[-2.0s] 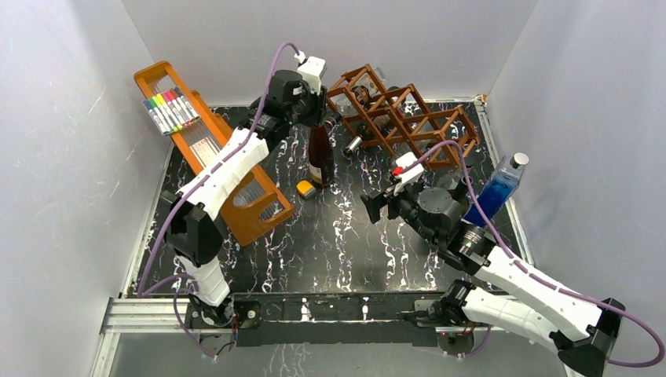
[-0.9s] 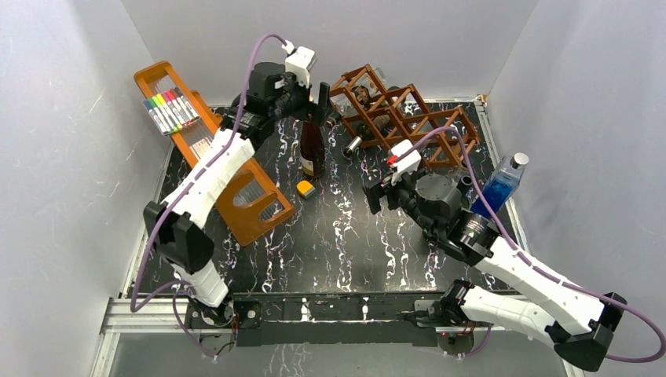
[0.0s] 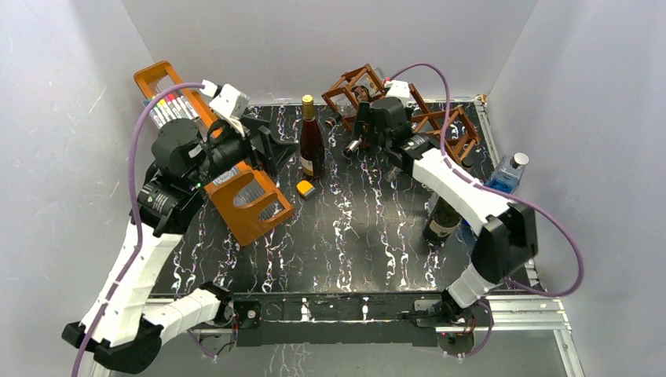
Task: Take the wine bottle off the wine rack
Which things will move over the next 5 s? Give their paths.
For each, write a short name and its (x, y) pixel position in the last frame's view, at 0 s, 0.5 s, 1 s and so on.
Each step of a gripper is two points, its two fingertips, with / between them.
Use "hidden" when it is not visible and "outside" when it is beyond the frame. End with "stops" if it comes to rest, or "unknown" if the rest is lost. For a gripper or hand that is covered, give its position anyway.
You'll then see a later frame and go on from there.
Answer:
square clear glass bottle: (357, 100) (357, 100) (356, 103) (359, 107) (360, 107) (360, 107) (360, 108) (358, 111) (356, 123) (358, 129) (360, 137)
round clear glass bottle: (414, 144) (414, 143) (416, 142) (423, 136) stops
robot's left gripper: (270, 123)/(299, 143) (266, 136)/(294, 155) (271, 140)/(298, 159) (275, 143)/(301, 161) (276, 148)/(301, 165) (275, 150)/(301, 168) (275, 152)/(300, 170) (275, 152)/(300, 170) (276, 155)/(301, 172) (277, 158)/(302, 174) (281, 159)/(306, 175)
robot's right gripper: (357, 128)/(387, 132) (355, 121)/(379, 133) (376, 125)/(402, 136) (377, 121)/(404, 128) (347, 124)/(373, 128) (347, 125)/(363, 129) (349, 126)/(358, 129) (347, 128)/(356, 131) (352, 139)/(362, 141) (357, 150)/(367, 151) (365, 161)/(375, 161)

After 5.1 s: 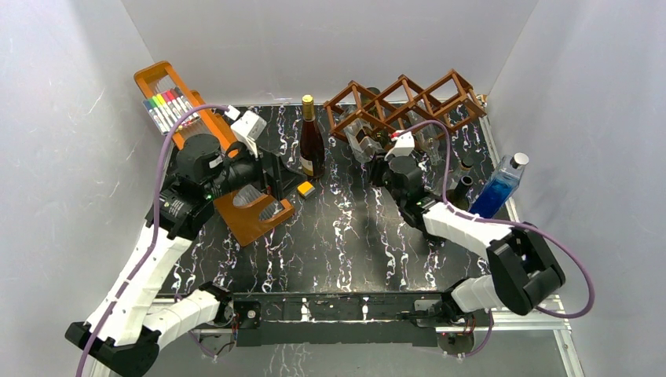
square clear glass bottle: (361, 139) (364, 146) (365, 160) (358, 200) (358, 211) (353, 220) (343, 222) (333, 222) (320, 220) (306, 219) (298, 218)
robot's left gripper: (282, 159)/(306, 175) (286, 158)/(310, 174) (291, 157)/(314, 173) (309, 161)/(327, 182) (350, 203)/(364, 235) (362, 200)/(374, 231) (362, 205)/(371, 228) (329, 202)/(344, 221) (299, 194)/(320, 204) (290, 194)/(312, 201) (285, 183)/(318, 193)
robot's right gripper: (367, 163)/(377, 163) (372, 175)/(382, 174) (378, 181)/(389, 180) (374, 198)/(384, 197) (371, 211)/(381, 208) (373, 212)/(382, 208) (365, 213)/(382, 205) (360, 167)/(387, 156) (356, 166)/(383, 157) stops

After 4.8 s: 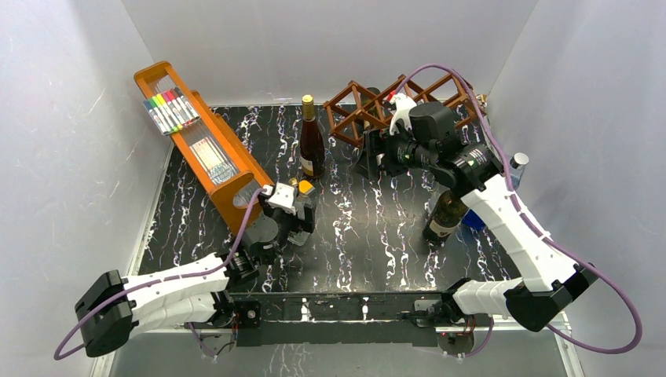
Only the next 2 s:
robot's left gripper: (286, 192)/(315, 201) (286, 177)/(319, 189) (275, 147)/(311, 166) (267, 153)/(302, 173) (260, 154)/(295, 174)
robot's right gripper: (354, 168)/(381, 160) (357, 168)/(386, 161) (369, 165)/(398, 163) (368, 153)/(390, 152) (372, 153)/(388, 153)

